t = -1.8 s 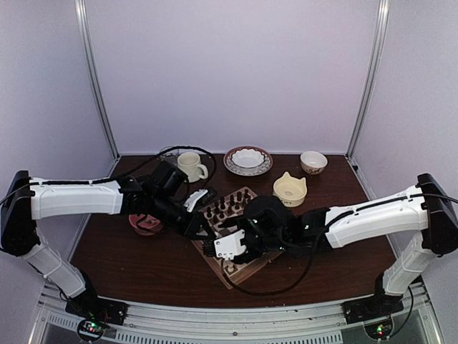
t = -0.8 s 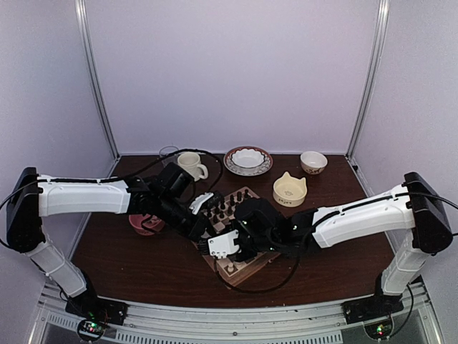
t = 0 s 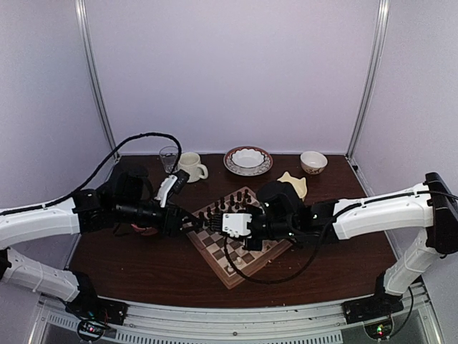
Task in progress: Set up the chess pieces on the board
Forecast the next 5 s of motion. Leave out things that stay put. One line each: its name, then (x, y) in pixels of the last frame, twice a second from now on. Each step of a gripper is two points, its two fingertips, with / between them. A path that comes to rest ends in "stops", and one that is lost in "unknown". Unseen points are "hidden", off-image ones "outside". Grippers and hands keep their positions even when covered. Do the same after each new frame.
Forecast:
white pawn: hidden (204, 226) (199, 231) (197, 228) (198, 227) (199, 229) (207, 234) (219, 245) (229, 251) (232, 253) (233, 255)
robot's left gripper: (194, 219)/(202, 225) (185, 217)/(189, 231) (188, 217)/(190, 229) (193, 219)/(195, 230) (196, 223)/(196, 227) (196, 223)/(196, 225) (202, 225)/(202, 228) (218, 242)/(219, 244) (231, 247)/(232, 249) (234, 248)/(235, 250) (233, 250)/(234, 252)
robot's right gripper: (221, 234)/(221, 228) (204, 231)/(205, 226) (200, 236)/(200, 231) (197, 234)/(198, 229) (195, 232)/(196, 228) (196, 237)/(197, 226) (214, 234)/(219, 204) (247, 213)/(266, 189) (251, 206)/(273, 183) stops

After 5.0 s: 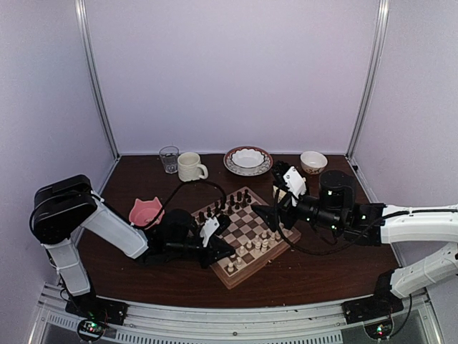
robot's left gripper: (233, 250)/(234, 252) (234, 250)/(236, 252) (234, 248)/(237, 253) (235, 250)/(236, 254) (233, 250)/(236, 256) (218, 224)/(224, 232) (140, 206)/(157, 206) (137, 210)/(148, 209) (147, 213)/(156, 214) (148, 217)/(157, 219) (151, 216)/(155, 217)
robot's right gripper: (252, 206)/(274, 183) (254, 206)/(276, 182) (254, 206)/(276, 182) (254, 206)/(276, 182) (254, 206)/(276, 182) (254, 207)/(275, 182) (272, 190)/(299, 176) stops

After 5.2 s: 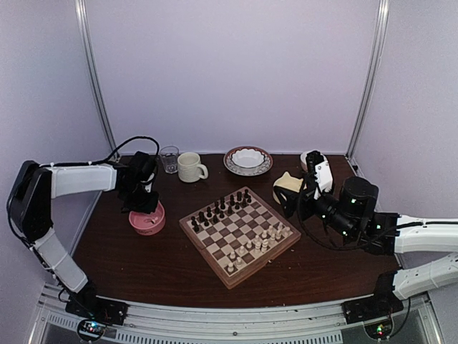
white bishop: hidden hidden (172, 227) (189, 226) (195, 226) hidden hidden (205, 224) (213, 230) (216, 244) (204, 254)
robot's left gripper: (147, 209)/(151, 210) (150, 212)/(153, 212) (172, 224)/(174, 223) (188, 222)/(190, 221) (196, 223)/(197, 222) (198, 225)/(199, 224) (198, 226)/(201, 223) (177, 214)/(186, 211) (177, 213)/(186, 230) (195, 240)/(194, 266) (200, 240)/(198, 262)
robot's right gripper: (275, 188)/(302, 175) (263, 200)/(287, 182) (231, 234)/(250, 205) (207, 231)/(225, 204) (194, 239)/(209, 217) (193, 234)/(201, 223) (198, 231)/(201, 226) (210, 227)/(213, 222) (218, 239)/(220, 235) (219, 250)/(220, 247) (209, 258)/(210, 256)

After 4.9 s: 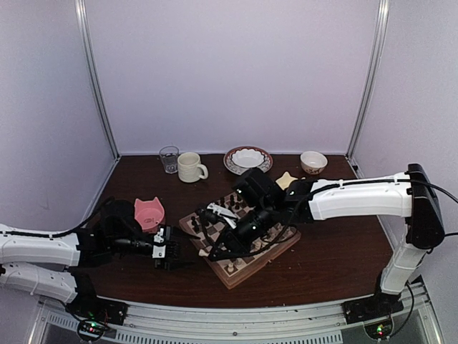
white bishop: (205, 254) (201, 253) (200, 251) (201, 246) (205, 231) (207, 223) (207, 222) (214, 224) (238, 229) hidden hidden
robot's left gripper: (199, 239)/(197, 262) (201, 244)/(199, 259) (201, 250)/(200, 255) (201, 243)/(201, 249) (203, 226)/(204, 231) (206, 220)/(207, 225) (206, 221)/(207, 225) (203, 210)/(209, 233) (180, 198)/(198, 218) (156, 191)/(179, 205) (154, 192)/(177, 206)
robot's right gripper: (210, 258)/(211, 256) (206, 257)/(207, 255) (206, 256)/(207, 255) (206, 250)/(211, 242) (216, 226)/(223, 214) (215, 221)/(220, 214) (215, 223)/(217, 220) (218, 225)/(219, 223) (254, 239)/(256, 237) (253, 247)/(254, 244) (252, 250)/(253, 247)

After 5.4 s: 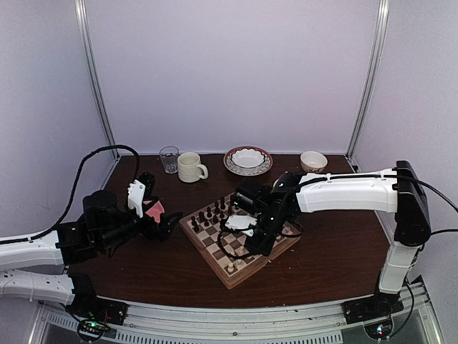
robot's left gripper: (158, 198)/(181, 213) (158, 197)/(182, 212) (159, 199)/(182, 214) (160, 200)/(184, 215) (160, 198)/(184, 214) (152, 197)/(178, 208) (131, 211)/(158, 210) (136, 216)/(154, 216) (139, 216)/(160, 217) (135, 218)/(158, 221) (141, 220)/(149, 221)
robot's right gripper: (252, 253)/(253, 250) (250, 253)/(251, 250) (250, 255)/(251, 252) (251, 255)/(252, 252) (248, 257)/(251, 250) (244, 247)/(248, 240) (250, 236)/(254, 227) (248, 230)/(253, 221) stops

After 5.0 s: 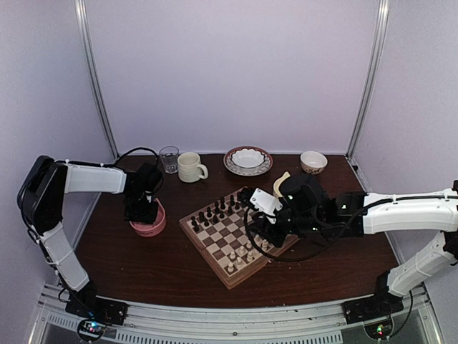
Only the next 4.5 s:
pink cat-shaped bowl: (147, 220) (147, 220) (147, 221) (145, 223) (143, 222) (142, 222) (152, 214) (164, 204) (155, 211) (150, 214)
white pawn: hidden (148, 221) hidden hidden (145, 224) (145, 224) (155, 216) (169, 204) (160, 210) (155, 214)
robot's left gripper: (141, 220)/(150, 221) (133, 214)/(146, 216) (138, 225)/(149, 227) (133, 223)/(143, 226) (131, 217)/(137, 219) (121, 206)/(142, 211) (131, 214)/(141, 215) (149, 204)/(150, 204) (136, 212)/(138, 212) (119, 217)/(134, 218)

